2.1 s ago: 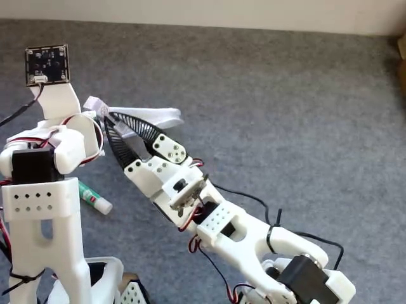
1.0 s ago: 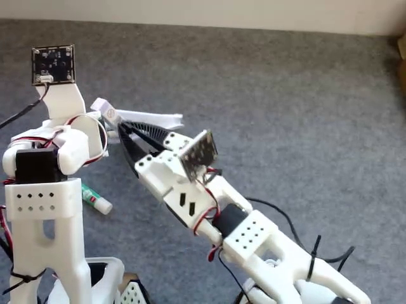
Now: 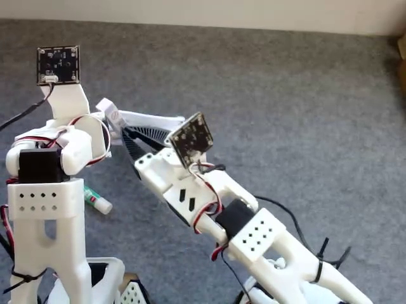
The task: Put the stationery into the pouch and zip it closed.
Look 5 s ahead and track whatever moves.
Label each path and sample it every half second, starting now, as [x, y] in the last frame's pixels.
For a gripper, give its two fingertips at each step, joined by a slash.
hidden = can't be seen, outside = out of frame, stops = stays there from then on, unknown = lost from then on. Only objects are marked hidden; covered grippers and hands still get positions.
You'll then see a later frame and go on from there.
translucent zip pouch: [138, 127] [137, 123] [137, 122] [133, 119] [113, 108] [88, 104] [72, 105] [69, 106] [65, 106] stops
left gripper: [98, 121]/[100, 126] [97, 120]/[98, 125] [97, 120]/[99, 125] [92, 119]/[94, 124] [67, 114]/[69, 120] [43, 115]/[46, 120] [30, 118]/[33, 123] [27, 118]/[30, 123] [24, 120]/[27, 125] stops
right gripper: [121, 129]/[125, 127] [118, 122]/[122, 119] [123, 138]/[127, 135] [112, 178]/[116, 173] [102, 200]/[106, 195] [102, 210]/[105, 205] [104, 210]/[109, 203] [98, 211]/[108, 196] [93, 212]/[106, 193] [92, 211]/[103, 196] [102, 213]/[111, 201]

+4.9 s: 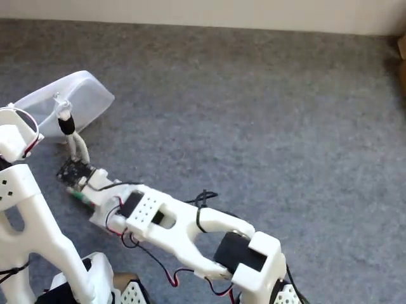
translucent zip pouch: [63, 106] [63, 106] [76, 109] [106, 110] [134, 113] [106, 114] [87, 115] [82, 117] [78, 119] stops
green and white glue stick: [89, 201] hidden hidden [144, 228] [135, 235] [133, 237] [134, 238] [136, 240] [139, 242] [166, 233] [166, 234]
left gripper: [22, 120]/[25, 125] [22, 120]/[25, 125] [38, 117]/[41, 122] [68, 113]/[71, 118] [94, 111]/[96, 116] [66, 113]/[69, 118] [47, 115]/[51, 120] [43, 117]/[46, 122] [39, 119]/[43, 124] stops
right gripper: [96, 213]/[105, 201] [128, 211]/[136, 201] [158, 225]/[168, 213] [160, 223]/[177, 206] [170, 227]/[189, 208] [151, 234]/[173, 216] [137, 237]/[159, 220] [130, 238]/[152, 222] [127, 237]/[147, 224] [152, 231]/[162, 221] [152, 231]/[162, 221]

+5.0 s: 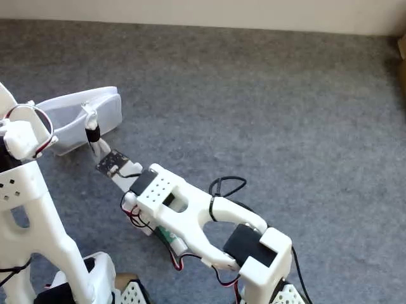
translucent zip pouch: [78, 119] [78, 119] [81, 120] [98, 119] [113, 118] [123, 120] [126, 122] [126, 122] [127, 126] stops
green and white glue stick: [166, 234] [166, 236] [177, 225] [170, 214] [164, 204] [155, 191] [138, 170] [125, 146] [121, 117] [121, 113] [118, 120]
left gripper: [39, 119]/[43, 124] [39, 119]/[43, 124] [45, 120]/[48, 125] [63, 121]/[66, 126] [79, 121]/[82, 126] [87, 122]/[89, 127] [89, 123]/[91, 128] [89, 123]/[91, 128] [89, 126]/[91, 131] stops
right gripper: [152, 231]/[162, 221] [152, 231]/[162, 221] [162, 216]/[174, 208] [153, 203]/[168, 192] [146, 192]/[163, 179] [139, 178]/[157, 166] [126, 157]/[146, 145] [116, 135]/[137, 120] [113, 106]/[136, 95] [110, 107]/[131, 97] [106, 121]/[122, 105]

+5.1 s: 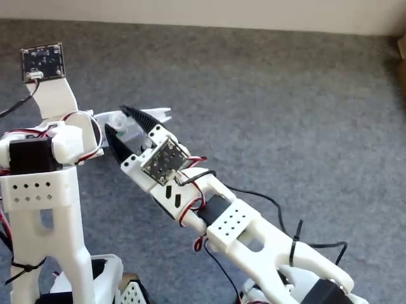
translucent zip pouch: [128, 127] [129, 129] [129, 128] [129, 128] [129, 128] [129, 128] [129, 128] [132, 132] [151, 131] [174, 130] [187, 121]
green and white glue stick: [117, 122] [129, 126] [129, 127] [129, 127] [129, 127] [129, 127] [129, 127] hidden hidden hidden hidden
left gripper: [93, 127]/[95, 132] [92, 129]/[94, 134] [92, 129]/[94, 134] [92, 129]/[94, 134] [92, 129]/[94, 134] [92, 129]/[94, 134] [92, 129]/[94, 134] [95, 126]/[95, 131] [116, 122]/[116, 127] [154, 115]/[152, 120] [173, 113]/[181, 118]
right gripper: [105, 124]/[121, 106] [114, 129]/[133, 107] [118, 159]/[136, 135] [133, 177]/[149, 155] [137, 161]/[155, 141] [136, 156]/[154, 139] [134, 158]/[145, 150] [150, 177]/[159, 168] [159, 186]/[167, 177] [167, 184]/[176, 176] [171, 182]/[181, 174]

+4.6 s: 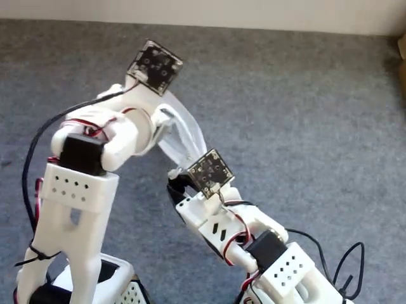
translucent zip pouch: [179, 129] [189, 119] [200, 110] [181, 115] [169, 143] [167, 141] [169, 137] [171, 134] [173, 130] [203, 150] [225, 162]
small white stationery box: hidden hidden hidden hidden hidden [164, 123] hidden hidden hidden hidden [225, 147]
green and white glue stick: hidden hidden hidden hidden hidden [177, 121] hidden hidden hidden hidden [208, 141]
left gripper: [161, 114]/[159, 119] [176, 112]/[187, 118] [192, 111]/[214, 117] [189, 96]/[235, 111] [167, 92]/[212, 113] [98, 139]/[145, 163] [101, 133]/[145, 154] [105, 127]/[145, 145] [109, 120]/[145, 137] [140, 122]/[177, 142] [165, 134]/[199, 158]
right gripper: [168, 184]/[178, 176] [172, 181]/[181, 174] [176, 179]/[185, 172] [177, 178]/[186, 172] [181, 173]/[195, 167] [178, 171]/[194, 164] [175, 182]/[189, 175] [171, 192]/[183, 185] [167, 203]/[178, 196] [179, 198]/[190, 192] [192, 197]/[203, 190]

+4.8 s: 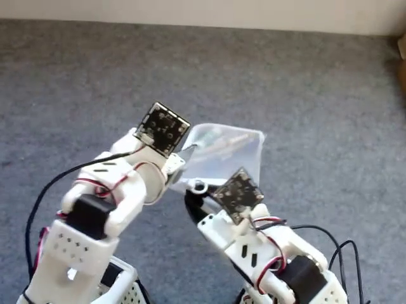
translucent zip pouch: [221, 161] [230, 162] [240, 162] [241, 160] [243, 159] [243, 156] [240, 150] [233, 146] [227, 143] [223, 141] [221, 140]
small white stationery box: [223, 146] [227, 148] [231, 149] [231, 149] [231, 148] [229, 146] [223, 141] hidden hidden hidden hidden
green and white glue stick: [207, 139] [209, 143] [211, 147] [211, 147] [212, 147] [210, 147] [205, 146] [201, 144] [197, 141] stops
left gripper: [159, 123]/[197, 145] [175, 149]/[201, 177] [192, 175]/[206, 208] [204, 174]/[215, 204] [217, 173]/[224, 200] [222, 171]/[227, 191] [218, 168]/[221, 176] [213, 165]/[217, 172] [208, 163]/[212, 168] [204, 160]/[207, 166] [202, 159]/[205, 165]
right gripper: [187, 196]/[197, 189] [201, 199]/[213, 192] [216, 203]/[228, 194] [219, 201]/[231, 192] [221, 198]/[233, 190] [225, 195]/[236, 186] [231, 189]/[242, 181] [243, 176]/[253, 171] [256, 164]/[265, 161] [269, 159]/[277, 157] [236, 182]/[258, 169]

